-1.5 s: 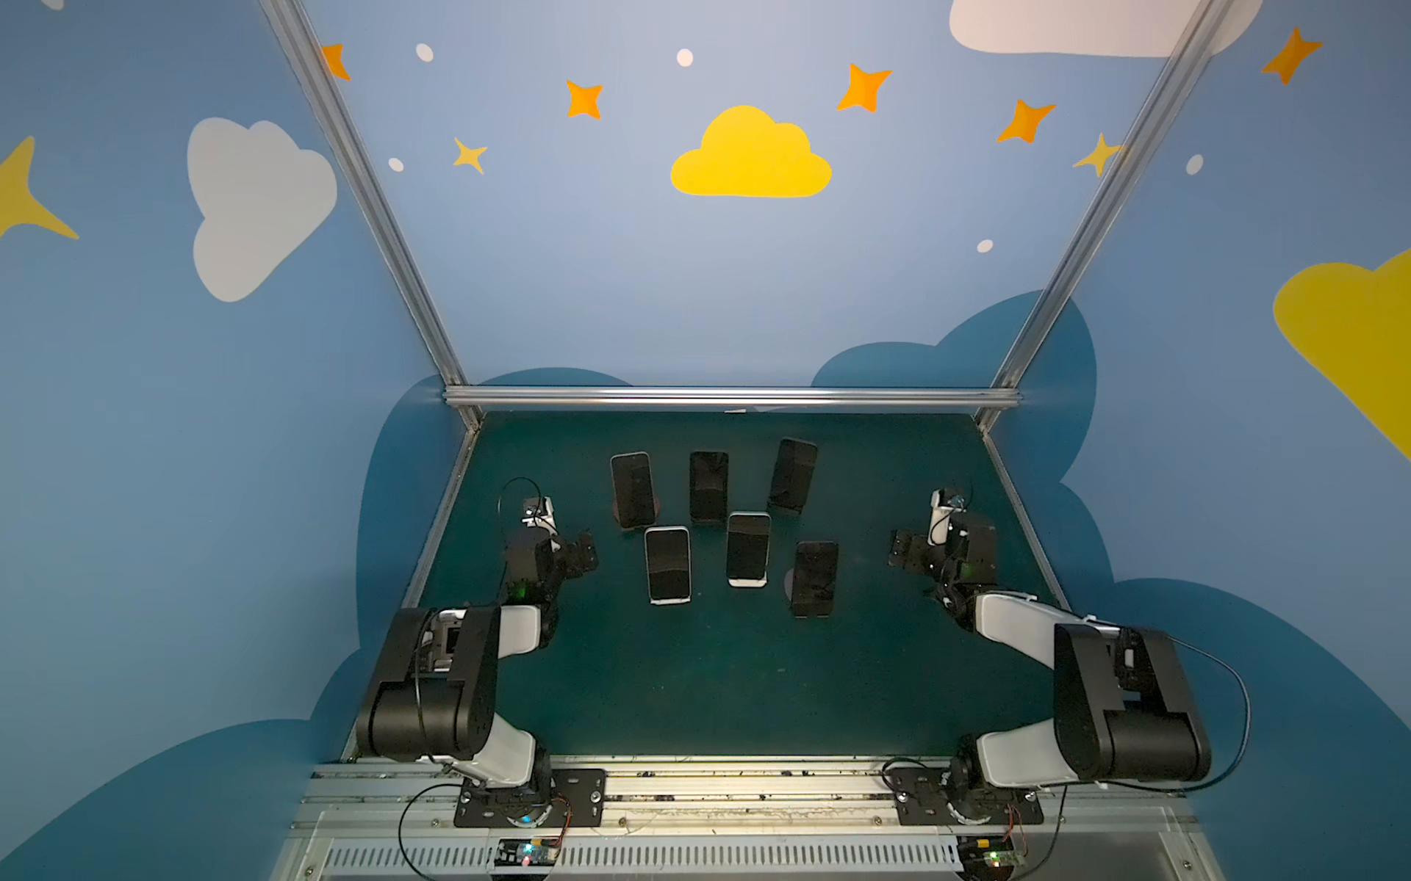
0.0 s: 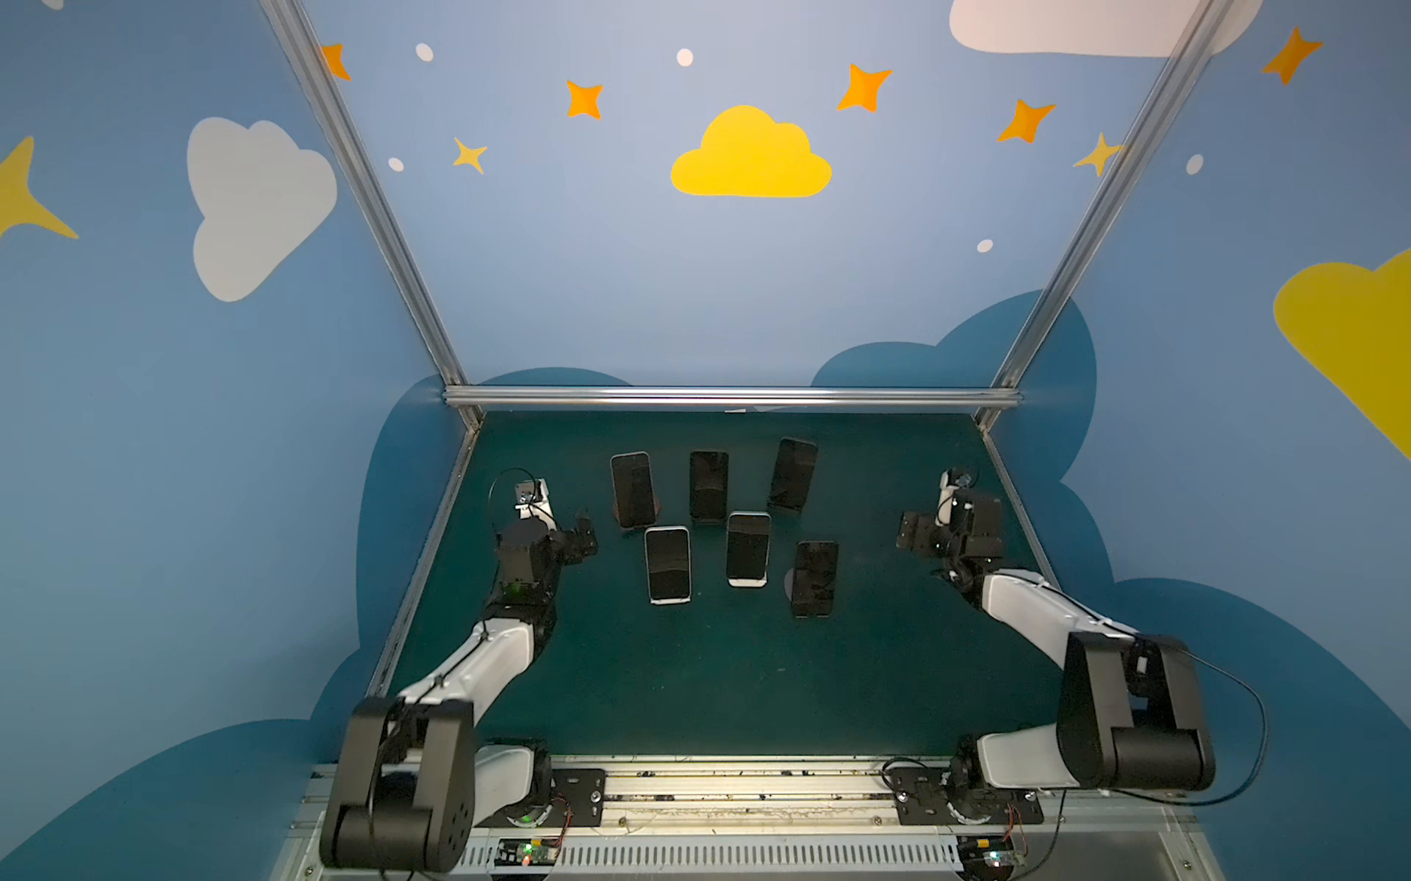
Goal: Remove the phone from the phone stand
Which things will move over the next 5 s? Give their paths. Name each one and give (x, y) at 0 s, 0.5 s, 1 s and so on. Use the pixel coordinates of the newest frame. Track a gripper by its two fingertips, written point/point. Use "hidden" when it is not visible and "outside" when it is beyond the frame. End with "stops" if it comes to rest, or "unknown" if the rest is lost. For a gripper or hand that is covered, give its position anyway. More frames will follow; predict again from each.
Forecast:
left gripper: (589, 522)/(595, 548) (567, 537)/(579, 557) (545, 553)/(562, 566) (580, 562)/(597, 577) (595, 557)/(615, 577) (602, 555)/(622, 579) (606, 557)/(625, 581) (610, 555)/(630, 580) (605, 552)/(625, 574) stops
right gripper: (897, 544)/(904, 515) (869, 569)/(874, 536) (840, 595)/(844, 557) (791, 599)/(794, 559) (785, 588)/(787, 548) (796, 614)/(796, 573) (807, 635)/(809, 595) (799, 623)/(825, 596) (794, 608)/(834, 589) (790, 595)/(837, 586) (790, 586)/(838, 584)

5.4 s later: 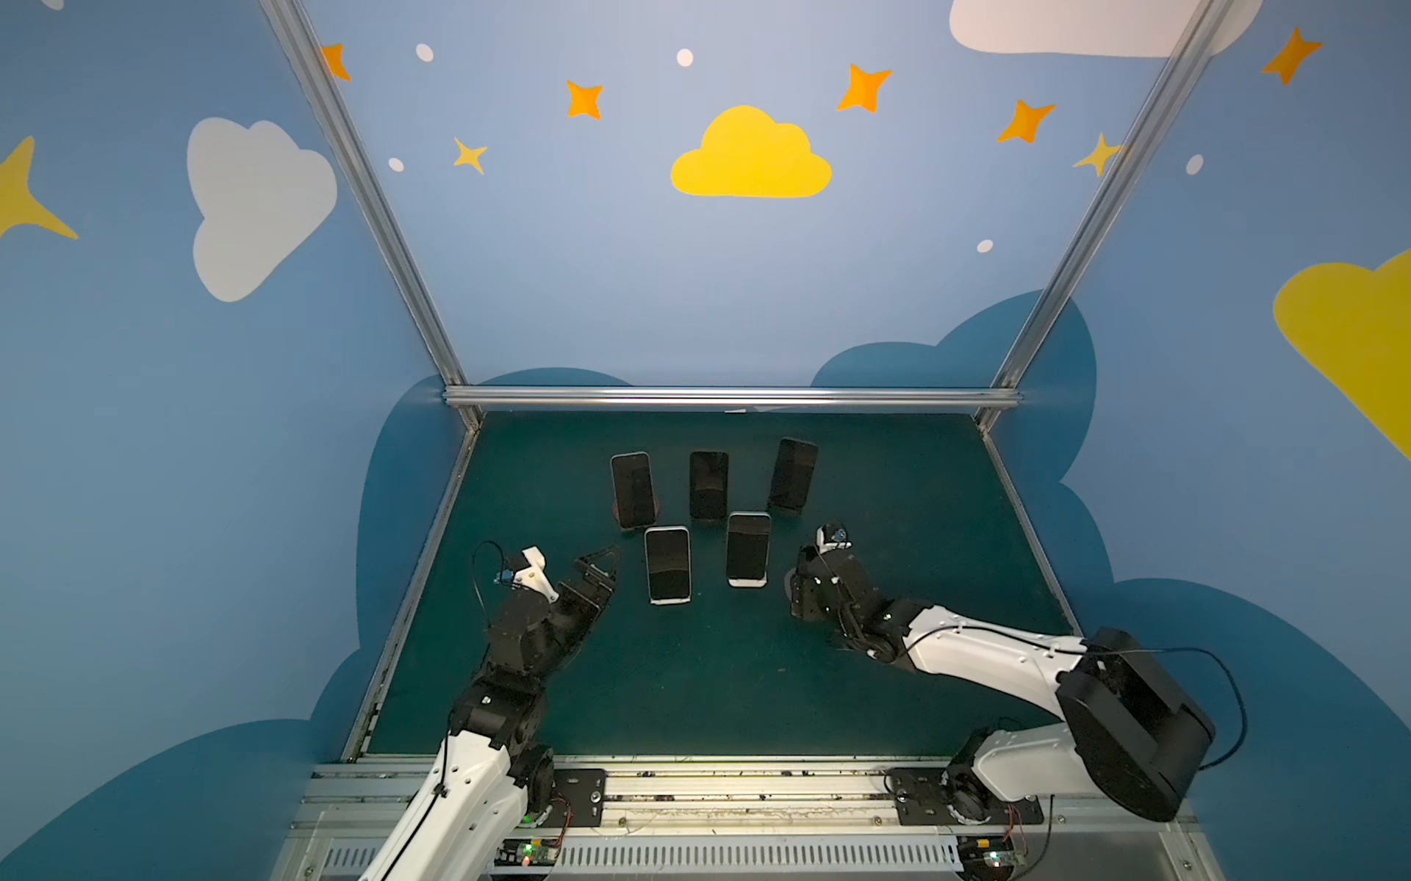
black phone: (816, 579) (818, 583) (820, 587) (827, 593) (841, 593) (856, 592) (871, 588) (875, 592) (875, 606) stops
right gripper: (794, 586)/(838, 586) (796, 590)/(840, 590) (798, 594)/(842, 594) (805, 600)/(849, 600) (820, 599)/(863, 601) (836, 597)/(878, 600) (849, 590)/(893, 595) (853, 588)/(900, 592) (853, 597)/(900, 601) (848, 596)/(904, 600) (845, 587)/(907, 592)

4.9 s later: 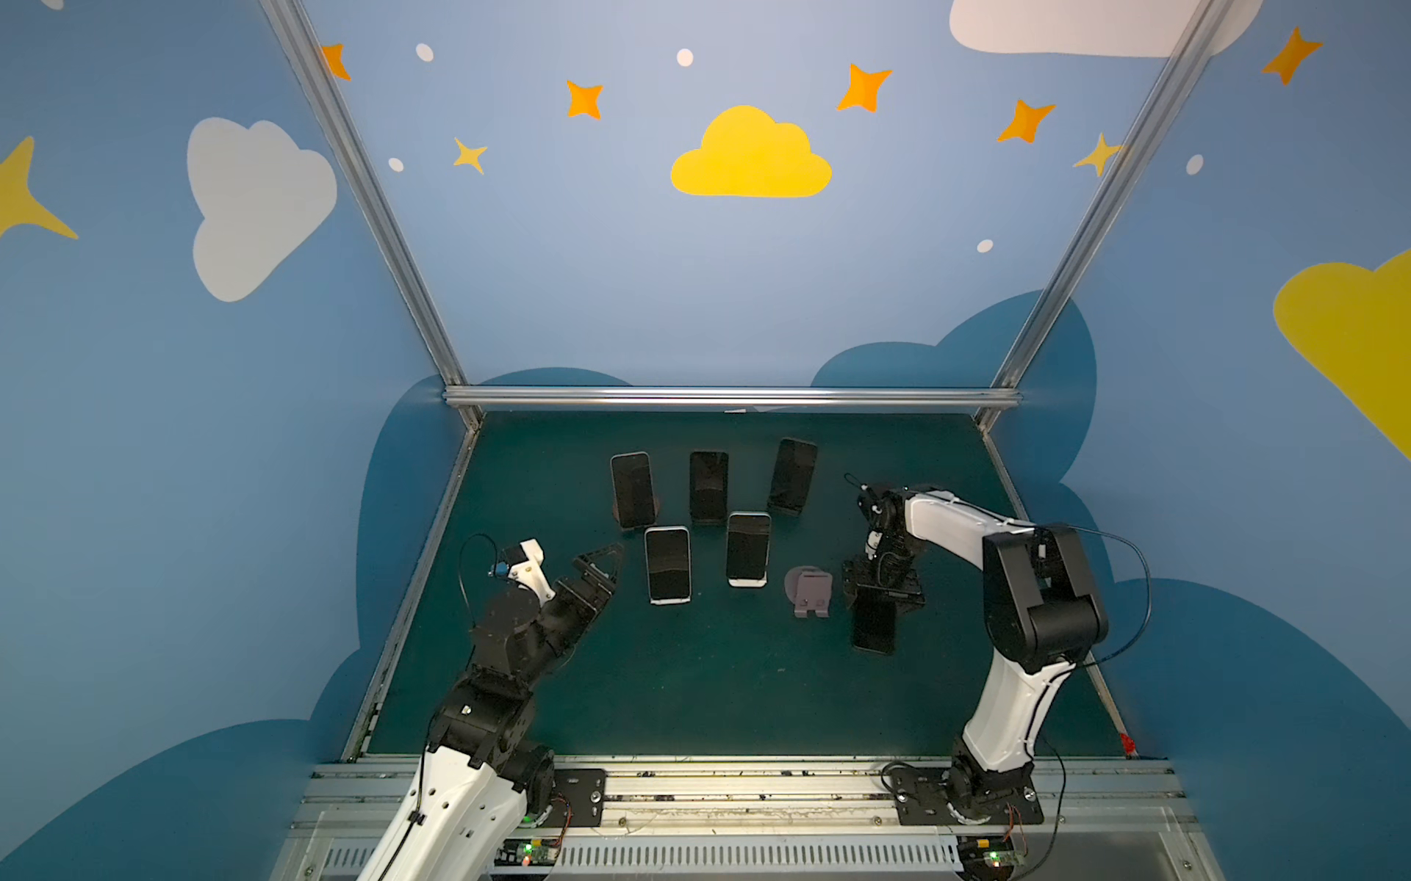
purple phone stand: (809, 590) (809, 590) (809, 590) (809, 590) (806, 589) (809, 581) (830, 556) (860, 521) (884, 494) stops
right gripper: (844, 592)/(906, 597) (849, 564)/(911, 570) (809, 589)/(833, 565) (782, 603)/(787, 564) (784, 601)/(794, 571) (792, 594)/(802, 570) (815, 565)/(827, 549) (846, 523)/(865, 521) (865, 494)/(888, 498) (837, 519)/(849, 500) (809, 544)/(811, 502)

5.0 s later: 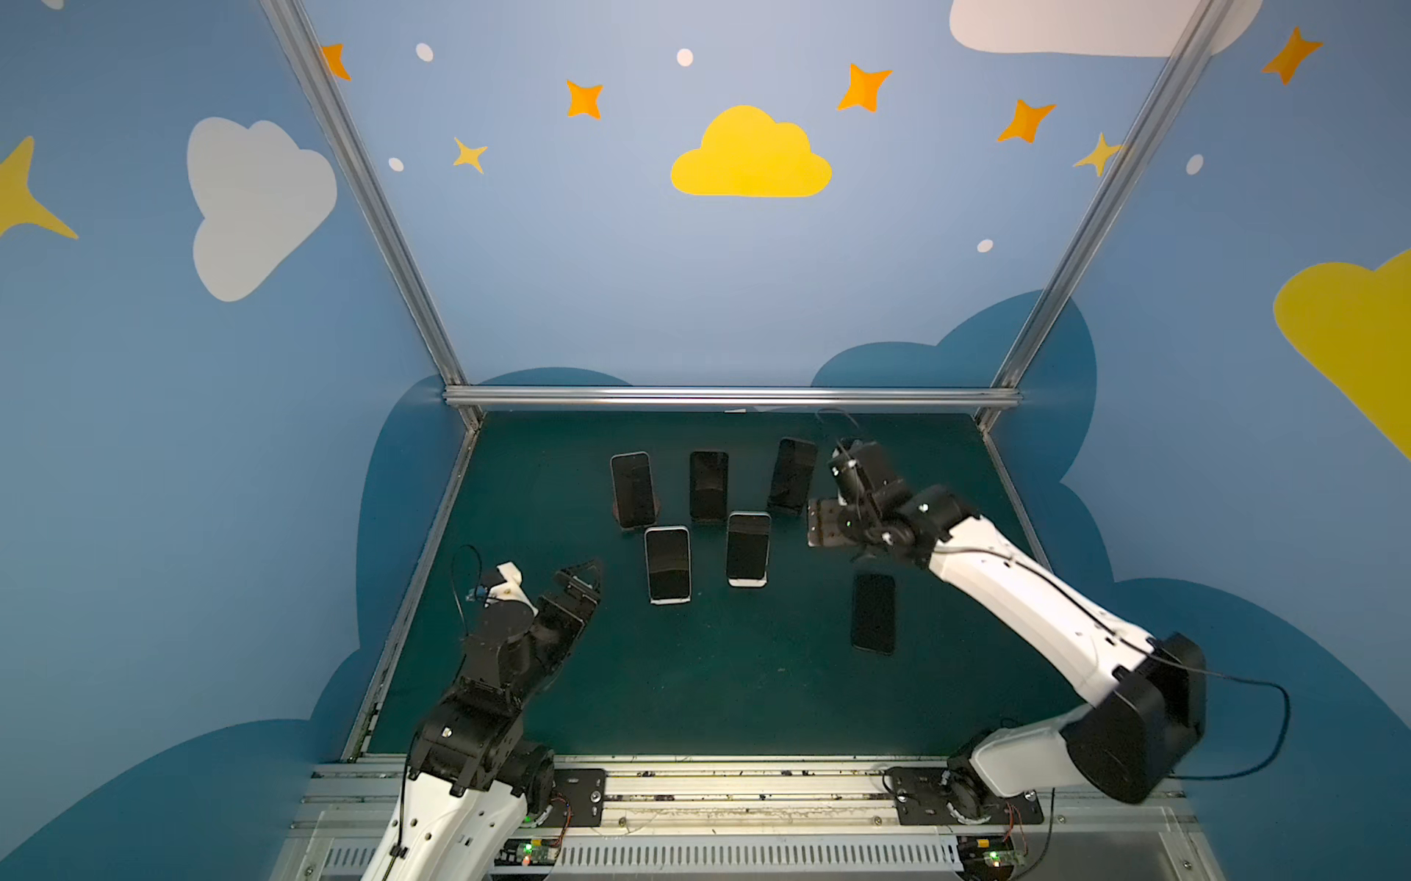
right gripper: (809, 544)/(811, 502) (748, 563)/(751, 521) (717, 579)/(719, 538) (723, 581)/(729, 543) (720, 573)/(740, 540) (718, 569)/(757, 547) (720, 562)/(768, 552) (722, 558)/(769, 553) (723, 557)/(769, 553) (720, 555)/(766, 551) (733, 561)/(778, 557)

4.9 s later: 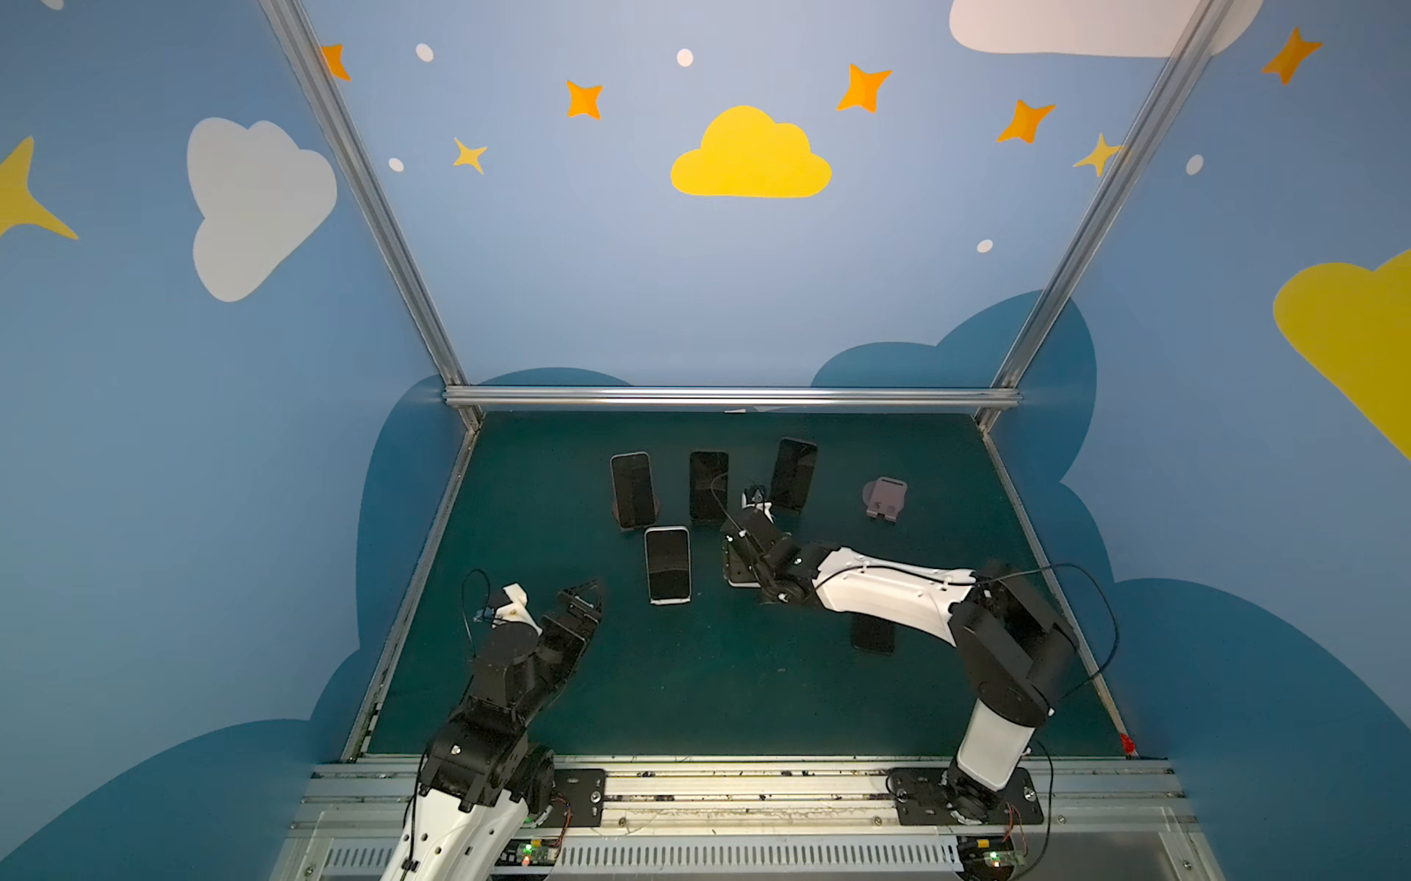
silver-edged black phone: (750, 548) (779, 558) (804, 570) (810, 588) (817, 606) stops
right gripper: (728, 559)/(772, 555) (757, 569)/(801, 565) (782, 579)/(826, 575) (787, 588)/(833, 586) (793, 597)/(841, 597) (794, 597)/(842, 597) (794, 596)/(842, 596) (794, 595)/(843, 595) (792, 595)/(846, 595) (794, 583)/(854, 583) (767, 576)/(792, 555)

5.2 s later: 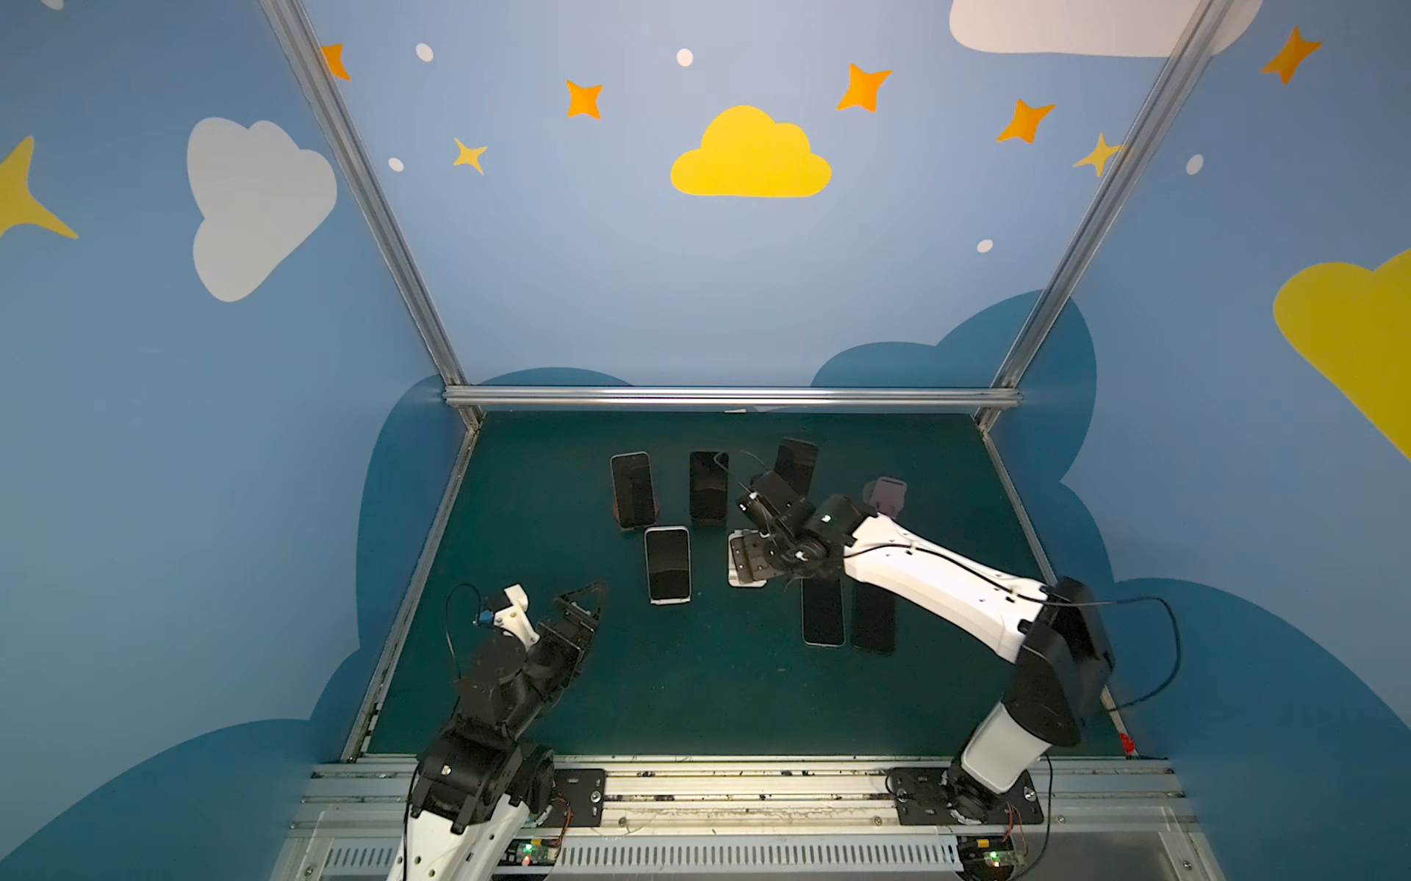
white phone stand: (747, 559) (747, 559) (746, 558) (748, 554) (761, 541) (797, 539) (861, 541) (914, 526) (939, 511) stops
left gripper: (575, 588)/(602, 606) (572, 598)/(599, 616) (571, 600)/(597, 617) (575, 592)/(602, 609) (579, 582)/(606, 600) (581, 574)/(608, 592) (586, 565)/(613, 583) (586, 560)/(613, 579) (591, 548)/(617, 568) (589, 542)/(615, 562) (579, 561)/(605, 579)
right gripper: (739, 579)/(734, 540) (720, 569)/(749, 546) (723, 562)/(758, 551) (731, 556)/(764, 550) (744, 545)/(777, 537) (779, 542)/(812, 535) (844, 539)/(877, 537) (899, 515)/(931, 524) (925, 495)/(957, 511) (919, 489)/(963, 513) (886, 497)/(901, 468)

